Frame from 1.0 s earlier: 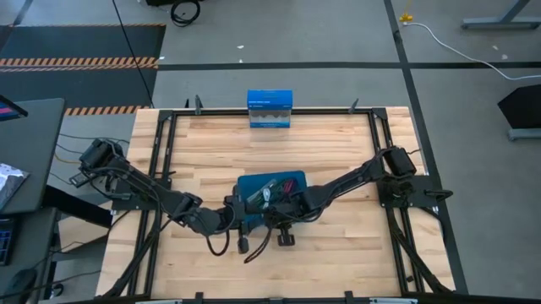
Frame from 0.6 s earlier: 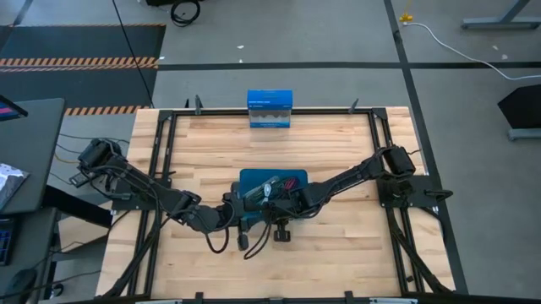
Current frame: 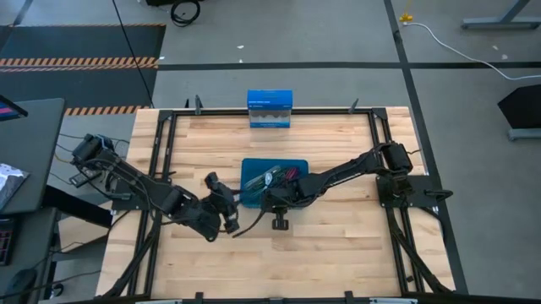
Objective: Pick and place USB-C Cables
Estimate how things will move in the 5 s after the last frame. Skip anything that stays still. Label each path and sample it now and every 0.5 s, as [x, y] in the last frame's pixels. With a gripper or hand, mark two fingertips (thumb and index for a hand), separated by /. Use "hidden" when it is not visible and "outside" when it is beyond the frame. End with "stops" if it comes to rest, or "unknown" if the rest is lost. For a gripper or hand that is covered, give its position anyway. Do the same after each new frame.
robot's left gripper: [245, 193]/[248, 199] [237, 189]/[240, 195] [237, 190]/[240, 196] [237, 190]/[240, 196] [237, 190]/[240, 196] [241, 185]/[244, 190] [265, 185]/[265, 186] [255, 184]/[255, 184] [229, 187]/[229, 187] [213, 184]/[213, 184] [210, 180]/[210, 180]
robot's right gripper: [269, 207]/[269, 206] [269, 202]/[269, 202] [270, 203]/[270, 203] [268, 204]/[269, 201] [267, 209]/[267, 201] [272, 207]/[272, 198] [287, 195]/[286, 188] [311, 187]/[311, 187] [330, 181]/[330, 181] [342, 182]/[342, 182] [349, 183]/[349, 183]

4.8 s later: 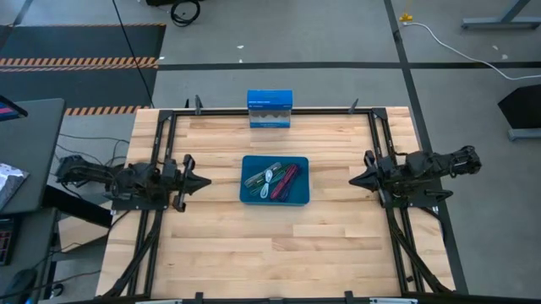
robot's right gripper: [349, 183]/[349, 183] [341, 185]/[341, 185] [339, 178]/[339, 177] stops

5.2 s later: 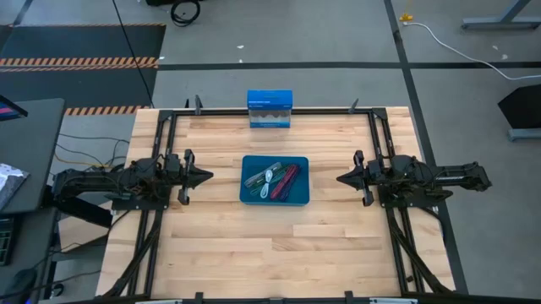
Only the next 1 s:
human hand: outside [2, 302]/[16, 291] [1, 295]/[16, 277]

